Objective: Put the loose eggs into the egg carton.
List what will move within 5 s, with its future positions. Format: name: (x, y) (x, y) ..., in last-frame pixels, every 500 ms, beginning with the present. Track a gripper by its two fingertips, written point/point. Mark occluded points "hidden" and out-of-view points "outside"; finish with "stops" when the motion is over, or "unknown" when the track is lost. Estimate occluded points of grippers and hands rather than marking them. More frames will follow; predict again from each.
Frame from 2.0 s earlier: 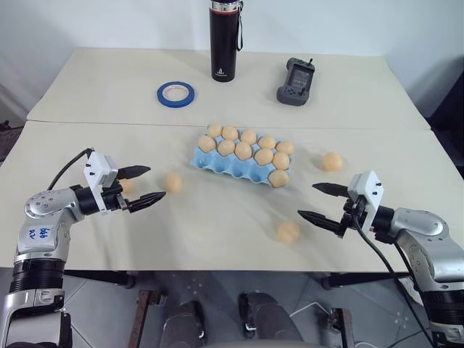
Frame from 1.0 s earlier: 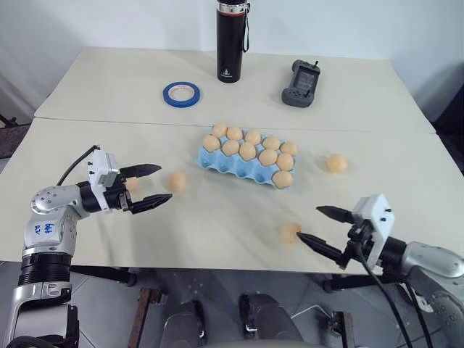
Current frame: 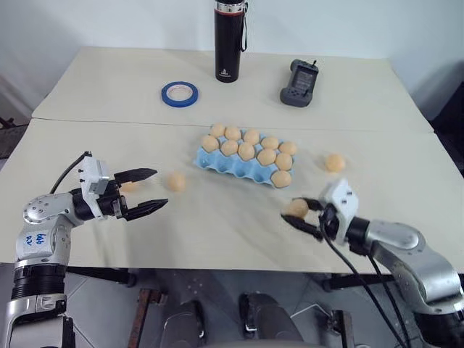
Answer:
brown egg: (296, 210) (283, 182) (271, 177) (262, 173) (259, 172) (257, 172) stops
brown egg: (334, 163) (334, 162) (335, 161) hidden hidden (329, 161) (321, 151) (309, 139) (241, 144) (234, 163) (233, 168)
brown egg: (176, 182) (175, 182) (174, 182) (175, 183) (173, 183) (171, 183) (170, 184) stops
brown egg: (125, 183) (124, 184) (123, 185) (123, 185) (121, 185) (120, 186) (117, 187) (113, 189) stops
left gripper: (157, 171)/(169, 200) (156, 167)/(168, 196) (153, 164)/(166, 193) (152, 161)/(165, 190) (150, 161)/(163, 191) (149, 161)/(162, 191) (149, 168)/(159, 200) (146, 172)/(156, 205) (138, 170)/(151, 202) (130, 171)/(147, 201) (87, 171)/(117, 194)
right gripper: (293, 199)/(281, 215) (290, 167)/(272, 185) (288, 156)/(268, 175) (302, 153)/(281, 174) (334, 152)/(309, 167) (366, 151)/(337, 159) (337, 142)/(312, 148) (316, 131)/(295, 137) (245, 134)/(225, 145) (236, 140)/(216, 160) (262, 156)/(249, 184)

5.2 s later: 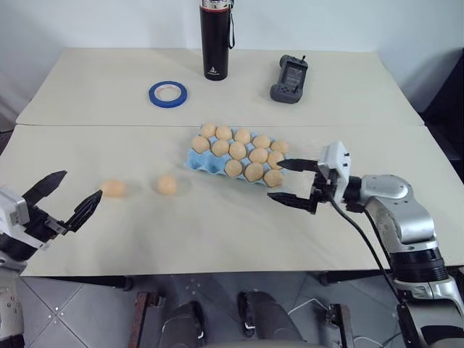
brown egg: (254, 172) (256, 172) (258, 172) (259, 172) (260, 172) (262, 172) stops
brown egg: (233, 168) (235, 168) (237, 168) (238, 168) (240, 168) stops
brown egg: (167, 185) (169, 184) (172, 184) (174, 184) (183, 180) (207, 162) (231, 144) (227, 157) (226, 163) stops
brown egg: (112, 189) (116, 187) (118, 186) (120, 186) (122, 185) (125, 184) stops
left gripper: (67, 171)/(102, 191) (82, 183)/(117, 203) (113, 183)/(143, 201) (148, 178)/(173, 191) (177, 173)/(195, 181) (201, 156)/(217, 164) (225, 138)/(240, 146) (212, 146)/(231, 165) (155, 164)/(182, 182) (86, 183)/(120, 193) (91, 175)/(124, 182)
right gripper: (276, 163)/(267, 194) (294, 173)/(288, 204) (301, 175)/(294, 206) (302, 173)/(294, 204) (303, 172)/(294, 202) (304, 173)/(294, 202) (305, 174)/(294, 203) (306, 174)/(294, 203) (305, 174)/(294, 203) (304, 176)/(295, 206) (305, 181)/(298, 212)

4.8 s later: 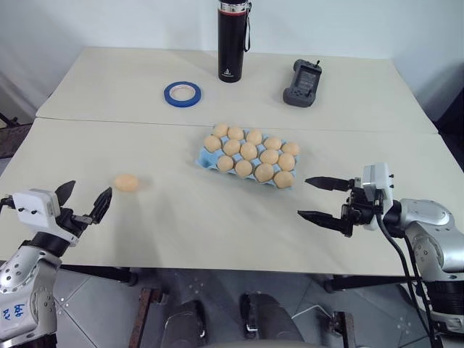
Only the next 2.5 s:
brown egg: (126, 183) (125, 183) (133, 171) (194, 143) (211, 146) (207, 157)
left gripper: (75, 181)/(112, 187) (114, 166)/(142, 175) (133, 161)/(149, 168) (198, 134)/(209, 146) (213, 133)/(225, 150) (194, 112)/(212, 137)
right gripper: (304, 181)/(297, 212) (307, 181)/(299, 212) (308, 183)/(299, 214) (310, 183)/(299, 213) (315, 187)/(303, 217) (315, 178)/(302, 209)

